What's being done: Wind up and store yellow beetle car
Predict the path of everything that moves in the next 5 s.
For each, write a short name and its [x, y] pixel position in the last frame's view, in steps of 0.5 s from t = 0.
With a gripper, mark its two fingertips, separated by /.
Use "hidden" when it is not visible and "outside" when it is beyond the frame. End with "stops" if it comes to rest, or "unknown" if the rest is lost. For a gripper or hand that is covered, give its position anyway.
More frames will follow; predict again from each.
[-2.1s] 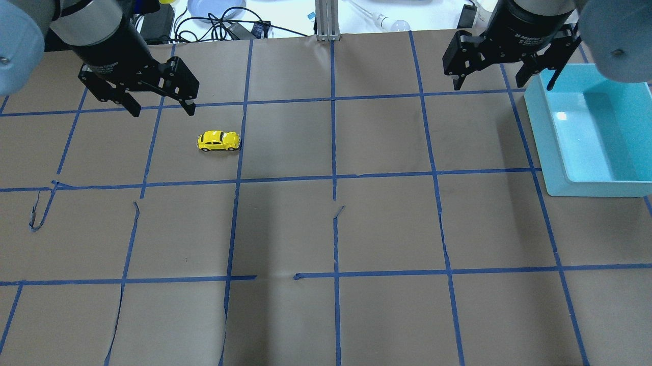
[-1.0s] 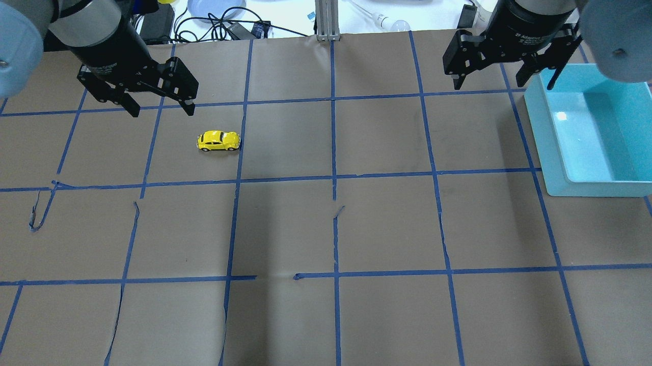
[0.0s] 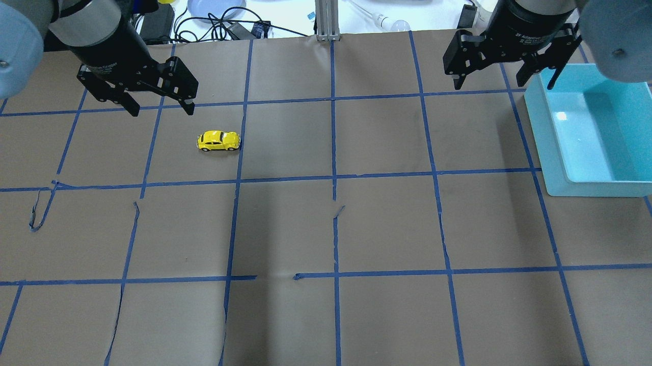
robot's left gripper: [141, 113]/[191, 110] [137, 112]/[188, 110] [137, 113]/[187, 110] [137, 113]/[187, 110] [132, 109]/[181, 104] [133, 116]/[173, 97] [162, 140]/[180, 107] [189, 143]/[194, 112] [206, 146]/[208, 116] [215, 148]/[217, 119] [217, 151]/[219, 123]

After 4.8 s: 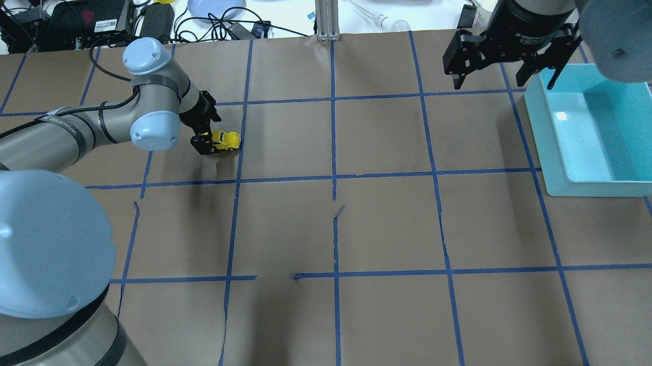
yellow toy beetle car: [219, 141] [219, 141] [222, 135] [257, 125] [263, 130] [261, 131] [251, 130] [234, 130] [215, 131] [199, 131] [190, 131]
robot's left gripper: [217, 151]/[219, 122] [218, 149]/[220, 126] [220, 141]/[221, 128] [253, 132]/[253, 118] [268, 137]/[269, 122] [260, 139]/[262, 124] [250, 137]/[251, 123] [233, 137]/[234, 123] [212, 139]/[214, 126] [198, 140]/[200, 126] [185, 140]/[186, 126]

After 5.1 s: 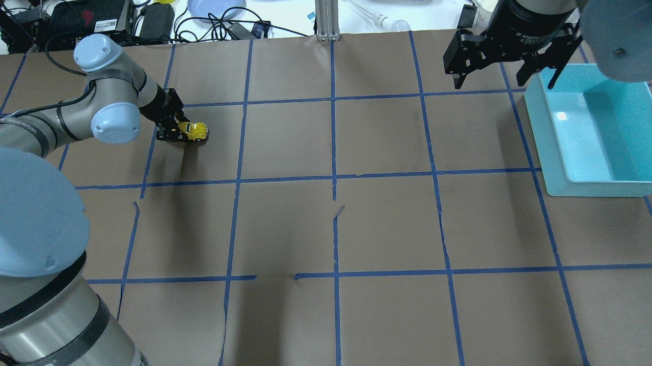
yellow toy beetle car: [188, 131] [186, 131] [206, 131] [334, 122] [499, 107] stops
robot's left gripper: [183, 140]/[185, 127] [182, 140]/[183, 126] [183, 135]/[184, 110] [161, 117]/[177, 91] [130, 96]/[166, 75] [131, 92]/[172, 74] [141, 89]/[186, 72] [156, 103]/[202, 91] [145, 117]/[194, 115] [139, 123]/[189, 121] [135, 121]/[185, 120]
robot's right gripper: [460, 83]/[517, 80] [459, 83]/[517, 80] [459, 83]/[517, 80] [459, 83]/[517, 80] [459, 83]/[517, 80] [461, 87]/[517, 79] [471, 92]/[511, 67] [506, 77]/[525, 49] [502, 89]/[507, 61] [499, 106]/[497, 79] [495, 114]/[493, 90]

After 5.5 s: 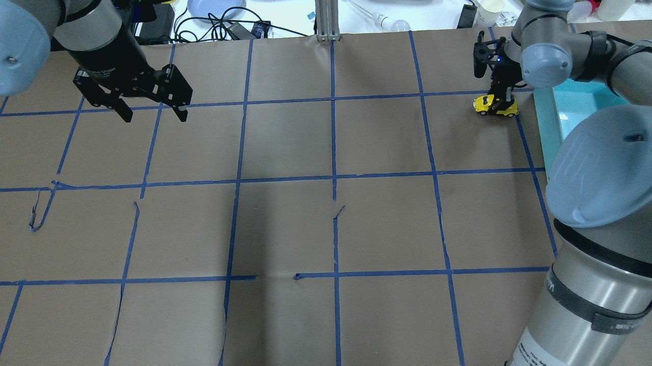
yellow toy beetle car: [496, 106] [528, 87] [557, 77] [594, 100] [585, 119] [583, 127] stops
robot's right gripper: [494, 108]/[493, 94] [509, 84]/[510, 69] [575, 81]/[576, 65] [594, 103]/[591, 87] [587, 121]/[583, 106] [595, 120]/[591, 97] [571, 101]/[570, 69] [456, 92]/[479, 64] [426, 81]/[467, 63] [432, 74]/[480, 66] [456, 73]/[506, 66]

